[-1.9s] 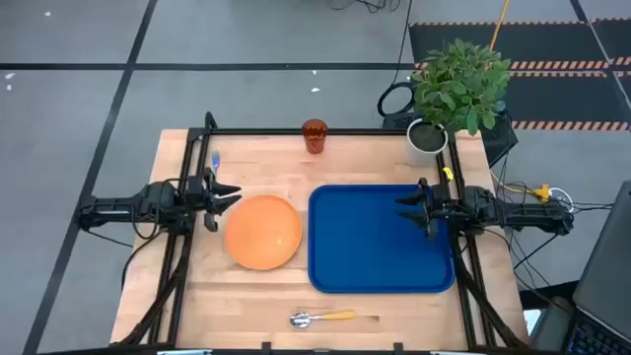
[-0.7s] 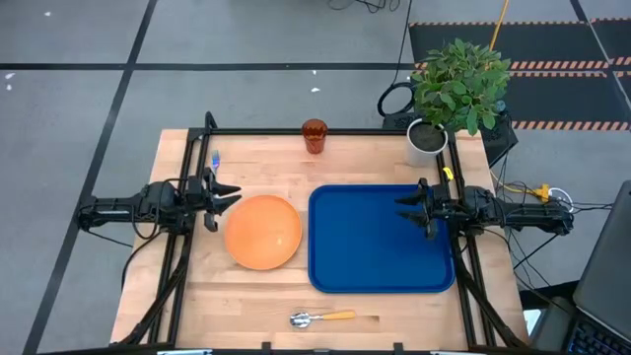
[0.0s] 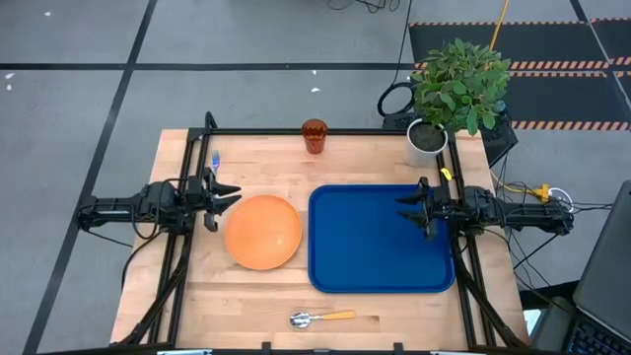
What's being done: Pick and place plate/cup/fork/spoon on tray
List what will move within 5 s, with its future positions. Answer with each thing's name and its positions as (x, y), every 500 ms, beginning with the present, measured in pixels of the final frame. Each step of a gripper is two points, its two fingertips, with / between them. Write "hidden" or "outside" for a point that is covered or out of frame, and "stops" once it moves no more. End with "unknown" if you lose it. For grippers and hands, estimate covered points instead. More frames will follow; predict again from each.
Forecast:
robot's left gripper: (241, 189)/(242, 196) (241, 189)/(242, 196) (240, 187)/(242, 195) (231, 180)/(231, 187) (226, 178)/(225, 185) (238, 171)/(240, 178) (244, 166)/(246, 173) (270, 167)/(273, 175) (270, 156)/(273, 164) (263, 156)/(267, 164) (242, 149)/(247, 157)
robot's right gripper: (397, 212)/(395, 201) (397, 212)/(395, 201) (397, 212)/(395, 201) (396, 212)/(395, 201) (396, 212)/(395, 201) (401, 205)/(400, 193) (365, 198)/(366, 186) (345, 198)/(346, 185) (333, 194)/(335, 181) (300, 205)/(302, 194) (292, 210)/(296, 200)

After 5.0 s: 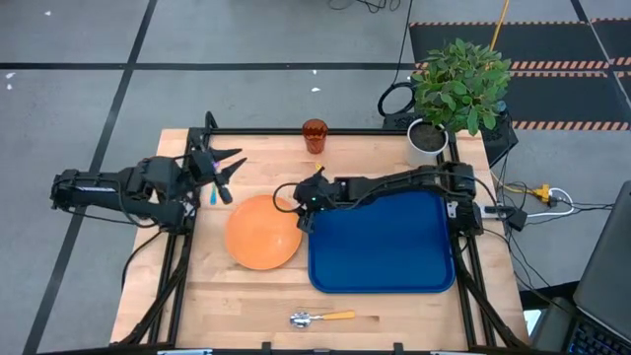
orange plate: (263, 232) (263, 232) (263, 232) (263, 232) (262, 233) (260, 234) (258, 235) (258, 235) (264, 238) (280, 245) (324, 247)
robot's right gripper: (292, 210)/(296, 200) (291, 212)/(296, 203) (290, 218)/(295, 209) (291, 217)/(296, 208) (289, 218)/(294, 210) (289, 213)/(289, 213) (284, 218)/(290, 209) (285, 222)/(292, 214) (285, 216)/(285, 216) (277, 209)/(277, 209) (343, 200)/(343, 200)

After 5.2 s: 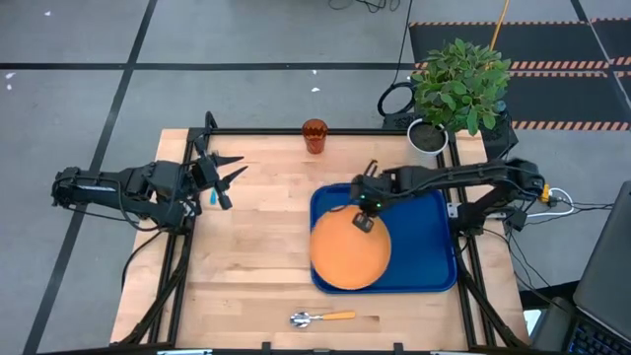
orange plate: (350, 247) (369, 238) (374, 241) stops
robot's left gripper: (244, 157)/(248, 165) (244, 157)/(248, 165) (244, 157)/(248, 165) (244, 157)/(248, 165) (244, 157)/(248, 165) (244, 157)/(248, 165) (249, 166)/(252, 174) (284, 214)/(280, 220) (307, 231)/(302, 233) (316, 233)/(311, 235) (312, 234)/(307, 236)
robot's right gripper: (359, 207)/(359, 207) (388, 207)/(388, 207) (395, 213)/(395, 213) (395, 214)/(395, 214) (397, 217)/(398, 216) (393, 216)/(398, 213) (390, 200)/(395, 195) (384, 195)/(389, 190) stops

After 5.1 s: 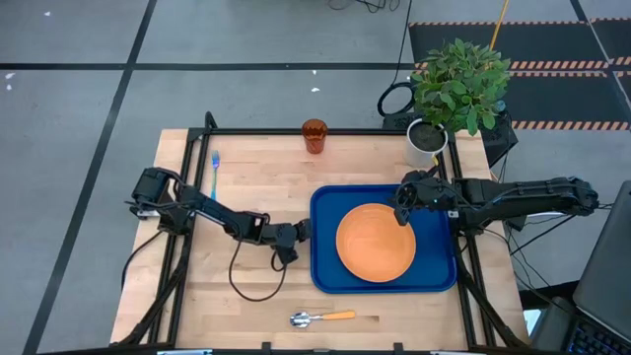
orange plate: (376, 243) (376, 243) (376, 242) (376, 242) (376, 242) (372, 242) (368, 241) (361, 241) (348, 242) (337, 243) (327, 249)
blue tray: (383, 239) (383, 239) (383, 238) (383, 238) (383, 238) (378, 238) (375, 237) (367, 238) (354, 238) (344, 239) (334, 245)
robot's left gripper: (313, 234)/(308, 235) (314, 234)/(309, 235) (315, 233)/(310, 235) (314, 233)/(309, 235) (313, 234)/(312, 235) (307, 237)/(306, 237) (302, 238)/(301, 238) (295, 237)/(295, 237) (284, 236)/(283, 237) (271, 239)/(270, 239) (263, 239)/(261, 239)

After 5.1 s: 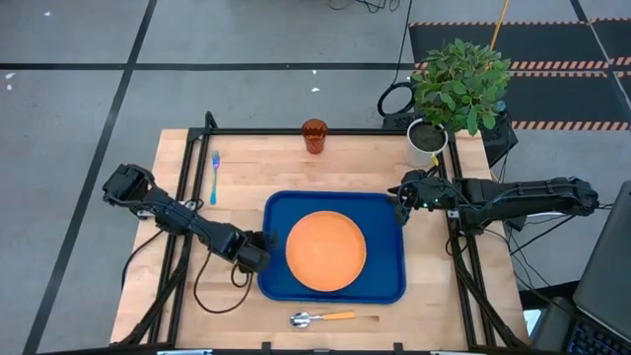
robot's left gripper: (260, 239)/(258, 239) (256, 242)/(256, 242) (259, 231)/(258, 231) (260, 213)/(256, 214) (278, 198)/(276, 203) (275, 198)/(273, 202) (275, 198)/(273, 203) (277, 207)/(276, 213) (275, 228)/(274, 234) (270, 270)/(266, 276) (268, 285)/(265, 292)
robot's right gripper: (382, 196)/(386, 190) (382, 196)/(386, 190) (382, 196)/(386, 190) (382, 195)/(386, 189) (397, 207)/(403, 203) (397, 220)/(401, 217) (389, 214)/(393, 210) (395, 200)/(399, 196) (365, 217)/(366, 211) (354, 265)/(352, 258) (346, 290)/(345, 283)

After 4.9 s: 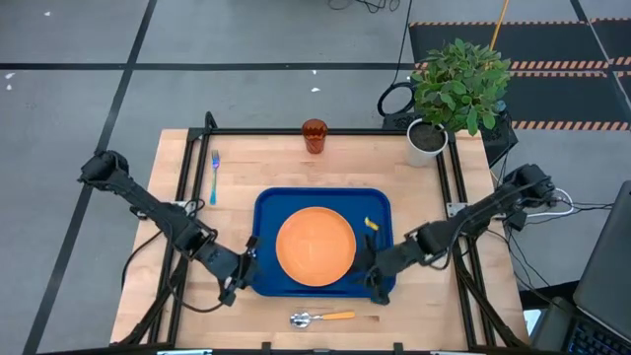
robot's left gripper: (269, 279)/(266, 285) (264, 303)/(261, 309) (261, 298)/(258, 305) (261, 298)/(258, 305) (261, 299)/(259, 306) (260, 305)/(257, 312) stops
robot's right gripper: (347, 283)/(345, 276) (341, 310)/(340, 302) (339, 327)/(339, 319) (341, 322)/(341, 314) (341, 322)/(341, 317) (335, 323)/(335, 323) (336, 331)/(336, 331) (328, 330)/(327, 320) (320, 319)/(319, 309) (309, 322)/(307, 312) (311, 319)/(310, 309)

